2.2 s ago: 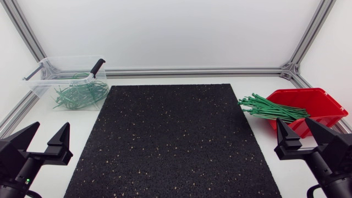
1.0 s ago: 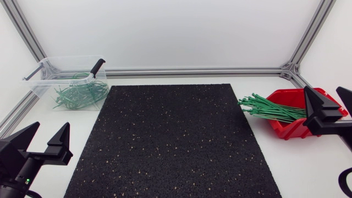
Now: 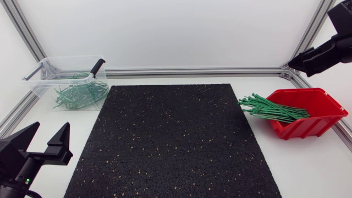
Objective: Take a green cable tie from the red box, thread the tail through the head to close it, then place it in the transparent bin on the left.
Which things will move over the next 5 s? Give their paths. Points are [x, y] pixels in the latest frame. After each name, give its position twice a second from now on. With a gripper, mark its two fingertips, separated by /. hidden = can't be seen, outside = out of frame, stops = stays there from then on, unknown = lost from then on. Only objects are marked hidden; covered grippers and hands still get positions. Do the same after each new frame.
green cable tie: [284, 118] [284, 118] [284, 118] [284, 118] [284, 118] [285, 119] [286, 121] [288, 122] [291, 115] [295, 89] [254, 75]
robot's right gripper: [285, 65]/[313, 52] [277, 98]/[284, 75] [272, 117]/[269, 95] [267, 129]/[262, 113] [262, 133]/[258, 120] [267, 133]/[263, 121] [269, 135]/[267, 128] [273, 134]/[271, 130] [273, 119]/[273, 118] [280, 70]/[280, 70] [239, 47]/[239, 47]

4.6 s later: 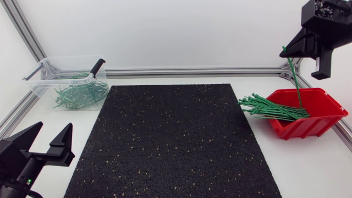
green cable tie: [295, 83] [243, 73] [190, 90] [161, 114] [162, 133] [172, 141] [174, 145] [176, 148] stops
robot's right gripper: [278, 57]/[278, 57] [230, 41]/[230, 41] [173, 46]/[173, 46] [155, 78]/[155, 78] [168, 93]/[168, 93] [184, 103]/[189, 103] [199, 101]/[217, 95] [188, 111]/[199, 90] [180, 145]/[177, 116] [177, 164]/[164, 136] [163, 177]/[151, 156]

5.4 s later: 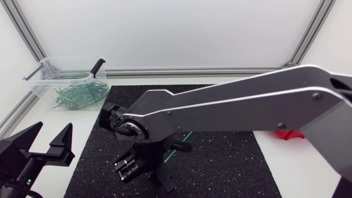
green cable tie: [177, 149] [177, 149] [180, 153] [183, 157] [186, 128] [192, 108] [186, 109] [172, 116] [162, 130] [160, 144] [158, 143]
robot's left gripper: [44, 123]/[75, 124] [44, 123]/[75, 124] [44, 123]/[75, 124] [44, 123]/[75, 124] [47, 122]/[77, 125] [61, 107]/[87, 112] [96, 101]/[110, 113] [123, 106]/[129, 127] [132, 102]/[130, 129] [140, 104]/[131, 134] [144, 110]/[133, 140]
robot's right gripper: [156, 182]/[147, 166] [155, 185]/[147, 172] [151, 182]/[147, 175] [154, 182]/[153, 181] [149, 135]/[149, 134] [158, 94]/[158, 93] [151, 85]/[151, 84] [140, 89]/[140, 89] [128, 100]/[128, 99] [122, 114]/[122, 113] [118, 111]/[117, 110]

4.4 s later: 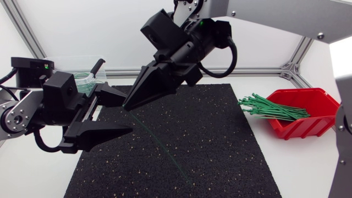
green cable tie: [161, 144] [158, 143] [156, 142] [158, 140] [162, 139] [156, 141] [148, 137] [146, 131] [146, 126] [150, 129] [152, 133]
robot's left gripper: [139, 104]/[132, 133] [144, 109]/[133, 139] [143, 115]/[135, 134] [141, 119]/[136, 132] [142, 124]/[139, 131] [141, 126]/[140, 127] [131, 113]/[131, 113] [131, 102]/[131, 102] [136, 97]/[136, 97] [140, 101]/[140, 101] [138, 88]/[138, 88]
robot's right gripper: [123, 111]/[122, 110] [118, 111]/[117, 110] [120, 115]/[119, 114] [127, 116]/[126, 114] [129, 115]/[128, 114] [129, 114]/[128, 113] [149, 105]/[141, 92] [153, 119]/[155, 101] [140, 121]/[144, 104] [136, 114]/[140, 104] [141, 103]/[145, 96]

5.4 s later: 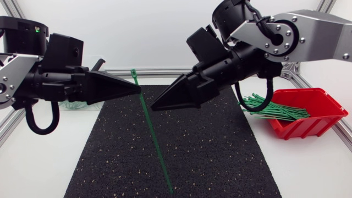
green cable tie: [153, 132] [154, 139] [155, 124] [157, 135] [155, 135] stops
robot's left gripper: [141, 92]/[141, 92] [143, 98]/[143, 98] [144, 92]/[144, 92] [144, 91]/[144, 92] [146, 89]/[145, 89] [146, 84]/[146, 84] [148, 84]/[147, 84] [147, 82]/[147, 81] stops
robot's right gripper: [149, 110]/[152, 103] [140, 111]/[144, 106] [140, 110]/[141, 109] [141, 110]/[141, 110] [139, 109]/[139, 109] [143, 105]/[143, 105] stops

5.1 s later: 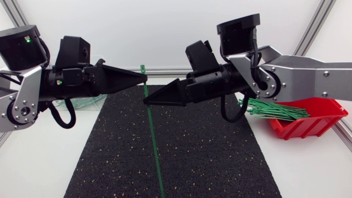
green cable tie: [153, 133] [153, 131] [145, 132] [138, 126] [137, 121] [137, 122] [137, 123] [136, 124] [136, 125] [135, 128] [133, 131]
robot's left gripper: [148, 79]/[148, 79] [149, 79]/[149, 78] [143, 85]/[143, 85] [137, 79]/[137, 79] [139, 77]/[139, 77] [141, 81]/[141, 81] [144, 82]/[144, 82] [144, 83]/[144, 83] [145, 84]/[145, 84] [145, 86]/[145, 86] [145, 89]/[145, 89]
robot's right gripper: [141, 102]/[141, 102] [141, 101]/[143, 100] [161, 105]/[170, 101] [181, 118]/[189, 104] [172, 129]/[178, 107] [162, 137]/[160, 108] [151, 141]/[140, 115] [146, 150]/[132, 132] [140, 157]/[124, 144] [132, 161]/[121, 155] [125, 160]/[120, 156]

